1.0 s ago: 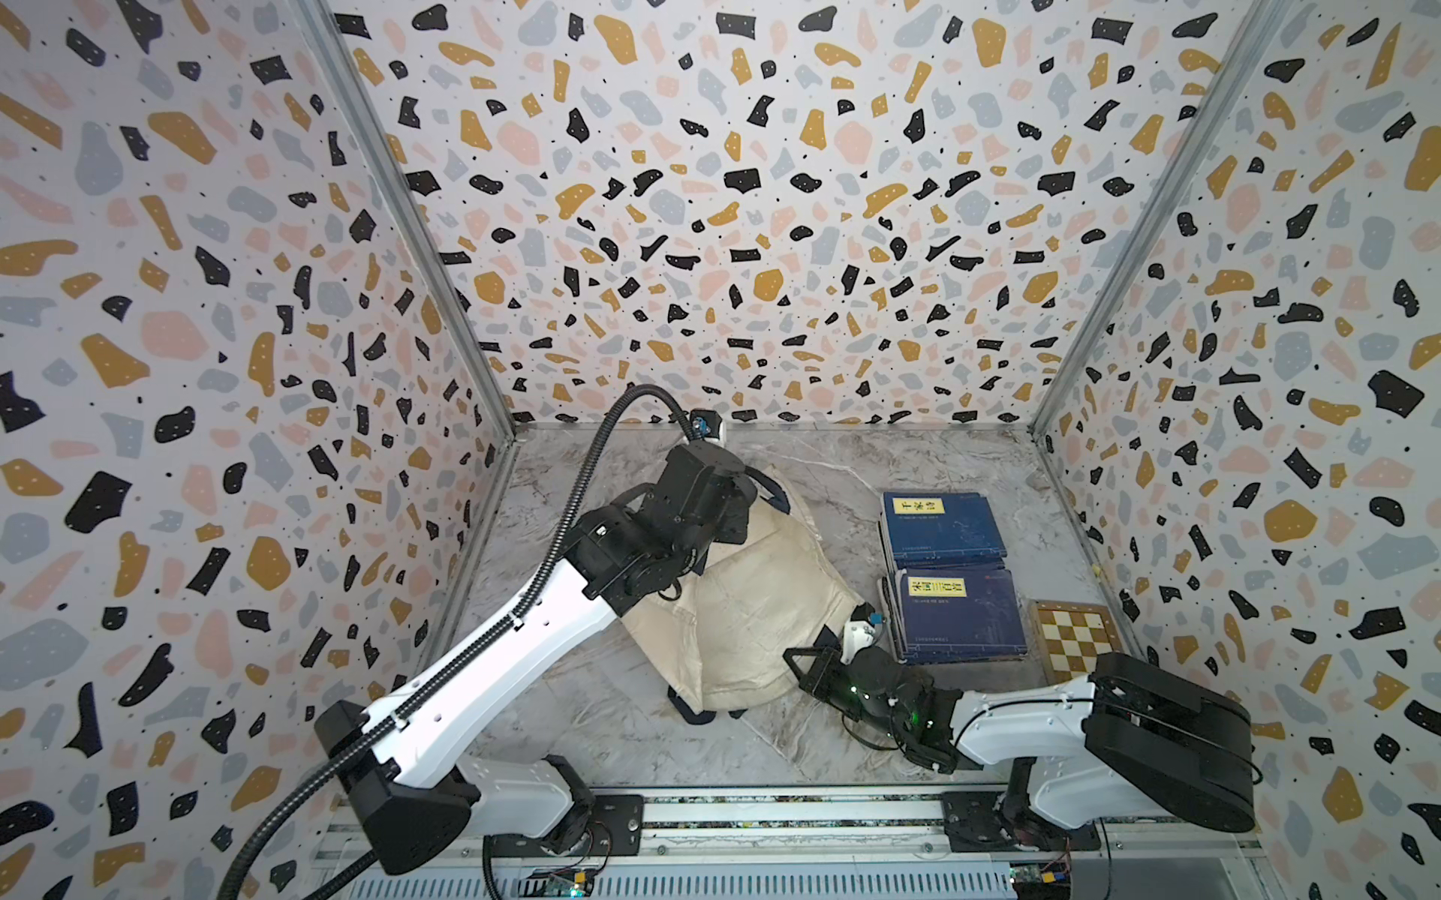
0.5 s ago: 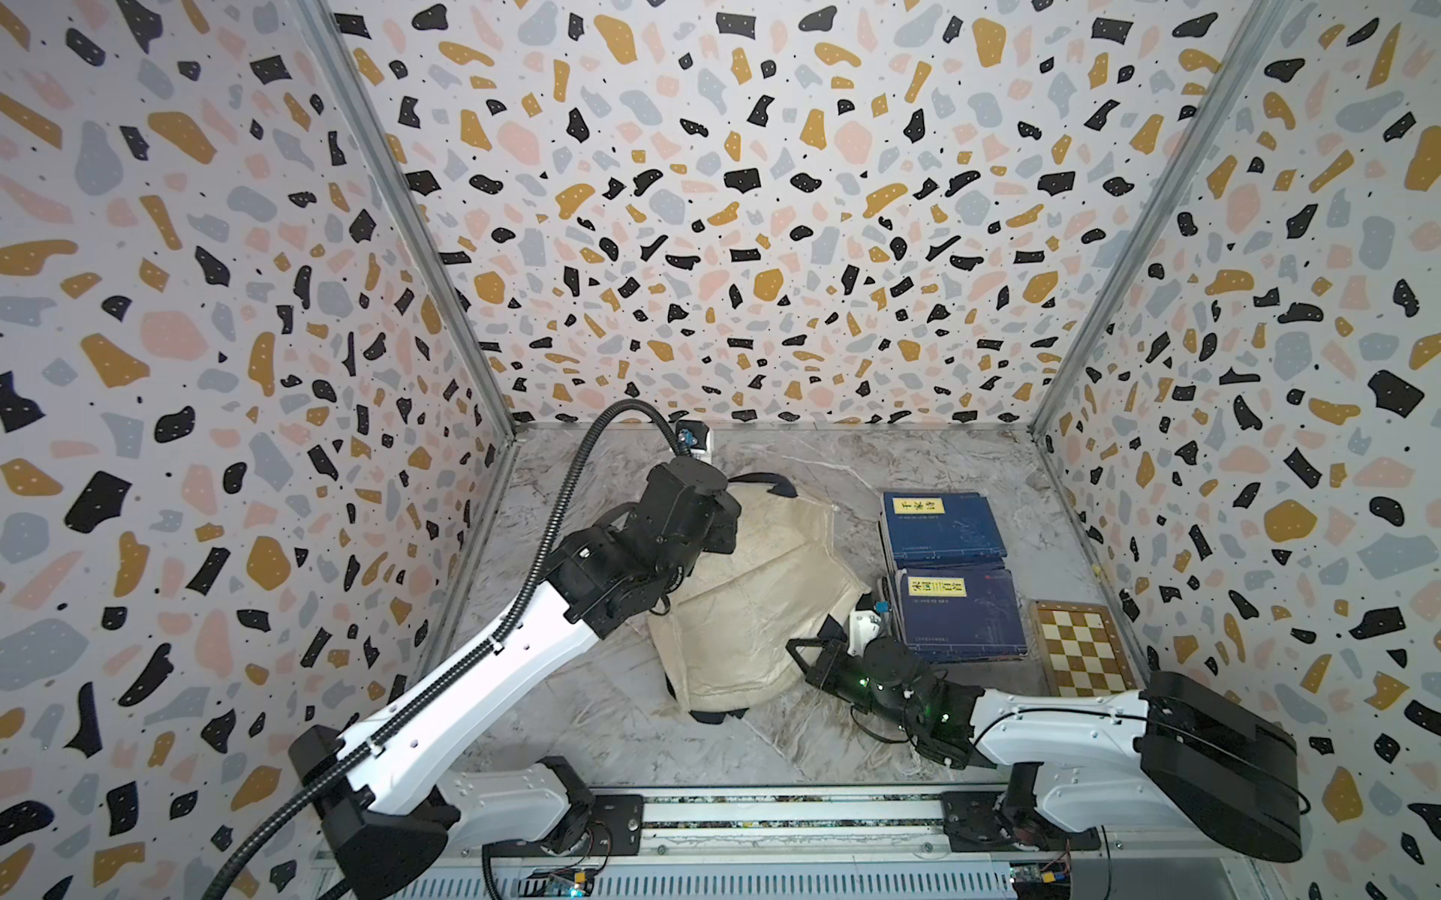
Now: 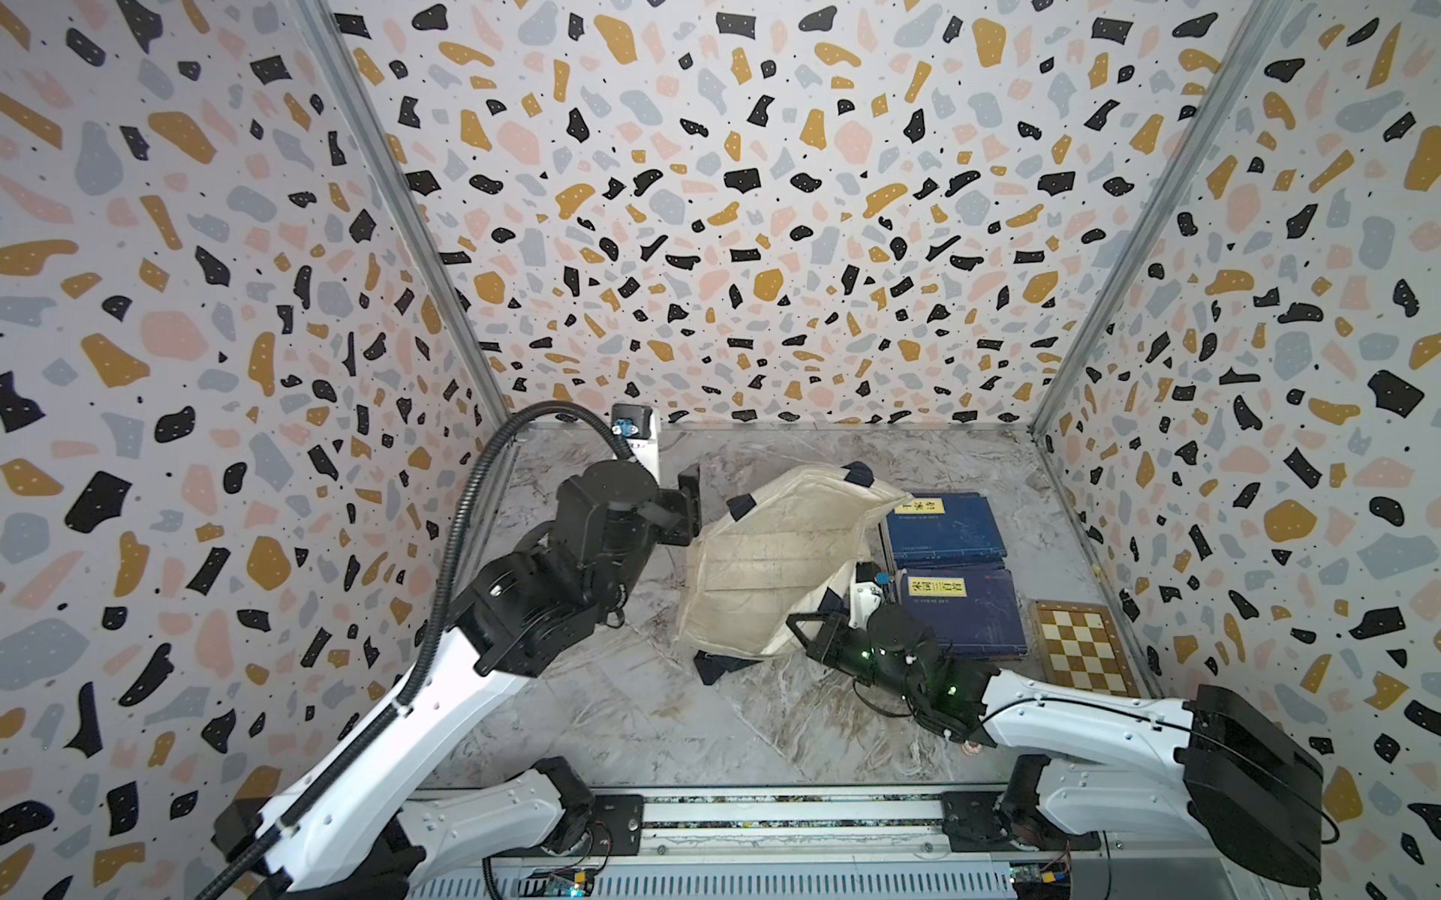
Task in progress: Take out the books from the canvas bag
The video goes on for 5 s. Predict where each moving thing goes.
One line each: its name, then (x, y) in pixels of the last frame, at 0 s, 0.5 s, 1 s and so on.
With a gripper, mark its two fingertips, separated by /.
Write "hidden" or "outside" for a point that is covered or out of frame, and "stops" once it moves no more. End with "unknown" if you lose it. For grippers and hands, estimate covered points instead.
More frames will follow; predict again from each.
cream canvas bag with dark handles: (781, 565) (770, 538) stops
robot's left gripper: (644, 464)/(696, 467) (573, 515)/(642, 517) (537, 546)/(612, 547) (540, 559)/(618, 562) (541, 569)/(618, 571) (540, 582)/(614, 577) (553, 580)/(621, 575) (539, 577)/(602, 564) (537, 568)/(597, 555) (557, 567)/(613, 558) (580, 572)/(633, 571)
robot's right gripper: (789, 619)/(789, 620) (781, 598)/(783, 599) (772, 585)/(787, 596) (768, 572)/(795, 585) (808, 526)/(848, 522) (930, 505)/(990, 514) (969, 534)/(1031, 549) (974, 548)/(1032, 563) (944, 553)/(1001, 556) stops

